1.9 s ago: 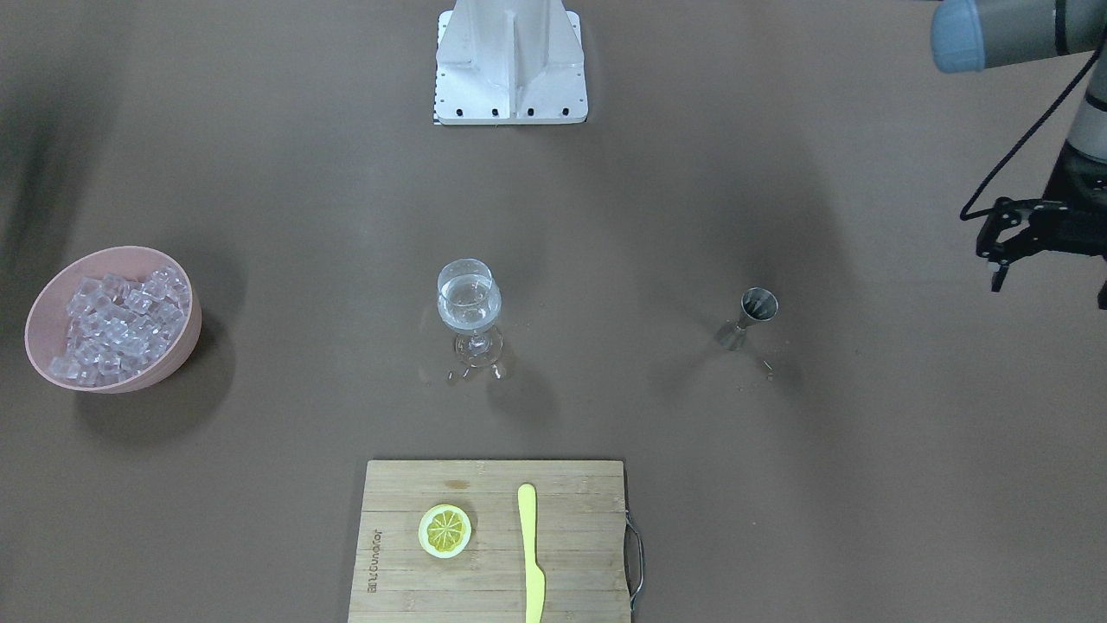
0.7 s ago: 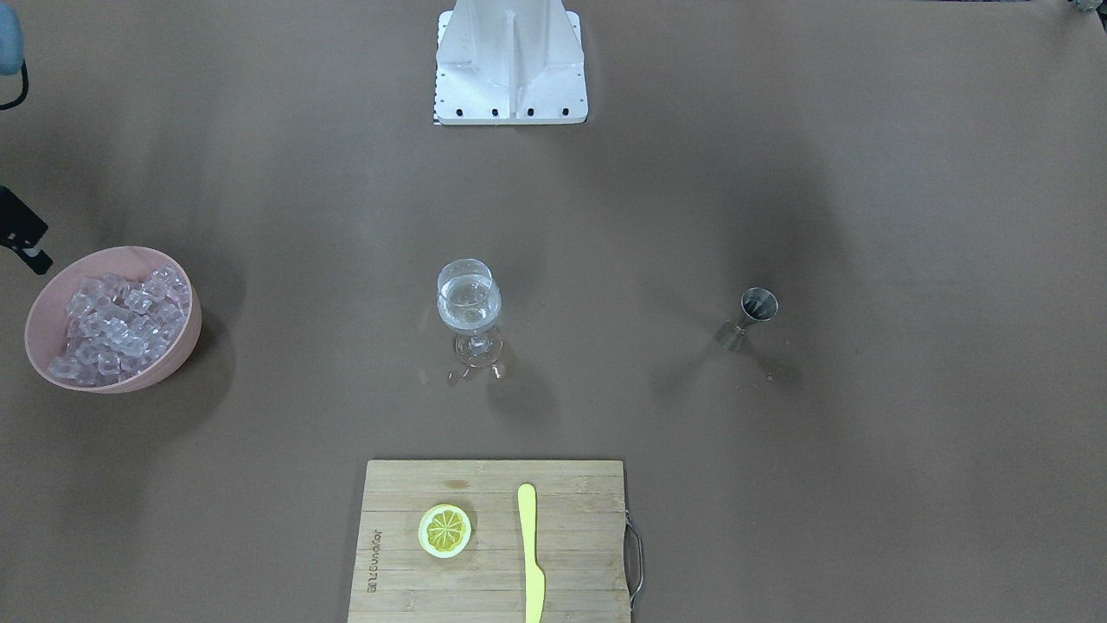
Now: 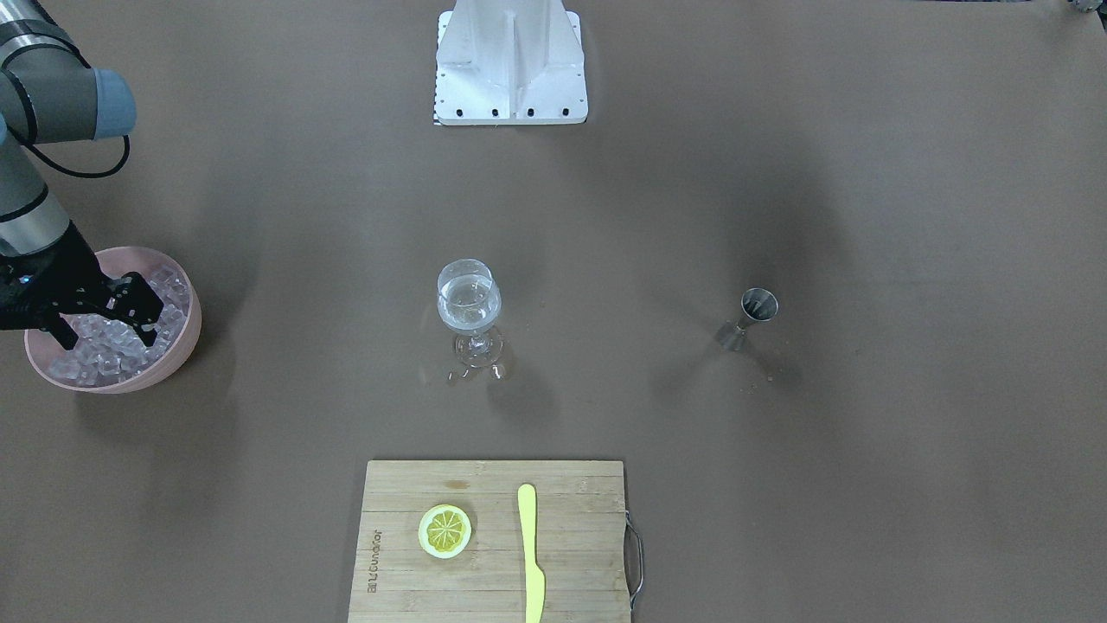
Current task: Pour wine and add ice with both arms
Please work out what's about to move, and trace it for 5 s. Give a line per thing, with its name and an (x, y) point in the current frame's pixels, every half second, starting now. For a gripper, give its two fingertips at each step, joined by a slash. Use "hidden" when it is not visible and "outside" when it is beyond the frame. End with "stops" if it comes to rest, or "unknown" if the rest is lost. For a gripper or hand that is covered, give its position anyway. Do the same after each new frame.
clear ice cube: (116, 329) (116, 329) (116, 329) (117, 327) (120, 324) (133, 313) (231, 289) (329, 265) (404, 252) (433, 260) (461, 269)
robot's right gripper: (150, 342)/(76, 345) (151, 349)/(77, 351) (137, 336)/(71, 336) (141, 333)/(93, 334) (136, 333)/(109, 334) (147, 318)/(121, 320) (218, 307)/(191, 312) (350, 276)/(323, 277) (434, 256)/(407, 255) (472, 269)/(446, 266) (481, 279)/(455, 275)

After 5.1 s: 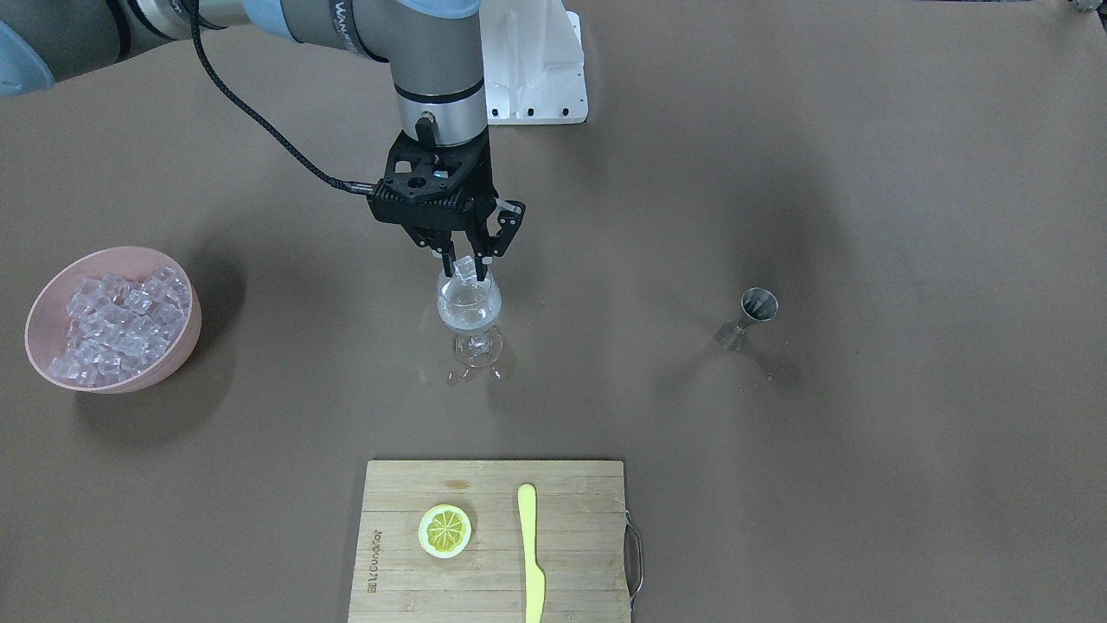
clear ice cube: (465, 270) (462, 275) (465, 287) (469, 301) stops
robot's right gripper: (480, 279)/(454, 276) (476, 283)/(448, 279) (489, 284)/(432, 276) (496, 281)/(420, 271) (396, 287)/(314, 281) (141, 299)/(50, 298) outside outside outside outside outside

